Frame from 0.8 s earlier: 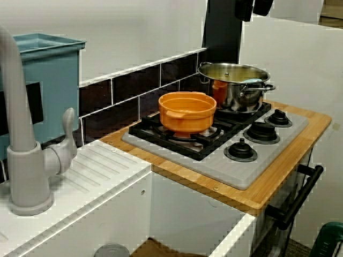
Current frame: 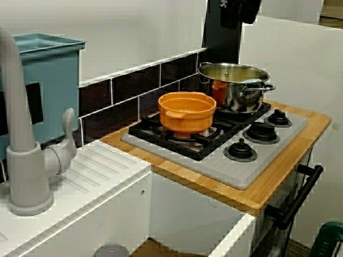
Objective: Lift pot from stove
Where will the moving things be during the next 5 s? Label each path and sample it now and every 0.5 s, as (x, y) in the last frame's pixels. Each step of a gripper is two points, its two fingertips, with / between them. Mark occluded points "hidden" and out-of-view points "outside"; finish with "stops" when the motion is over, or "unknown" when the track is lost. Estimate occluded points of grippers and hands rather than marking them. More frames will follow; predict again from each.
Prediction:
black robot gripper: (229, 27)/(248, 22) (213, 50)/(232, 43) (204, 69)/(224, 59) (214, 75)/(224, 65) (228, 78)/(222, 68) (235, 79)/(220, 68) (236, 80)/(217, 68) (233, 81)/(213, 68) (218, 86)/(199, 72) (212, 95)/(194, 81) (212, 107)/(195, 92)

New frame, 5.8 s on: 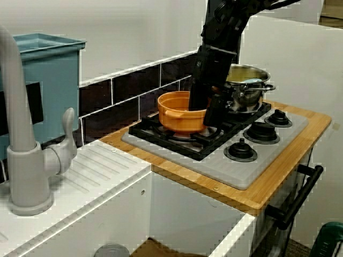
orange pot: (186, 112) (186, 97) (185, 82) (188, 62) (192, 46) (193, 41) (194, 36) (194, 33) stops
stainless steel pot: (235, 87) (239, 87) (242, 86) stops
black robot gripper: (212, 126)/(196, 110) (206, 112)/(195, 99) (200, 98)/(194, 88) (200, 79)/(197, 70) (203, 64)/(200, 55) (204, 59)/(201, 50) (205, 55)/(202, 46) (206, 51)/(202, 43) stops

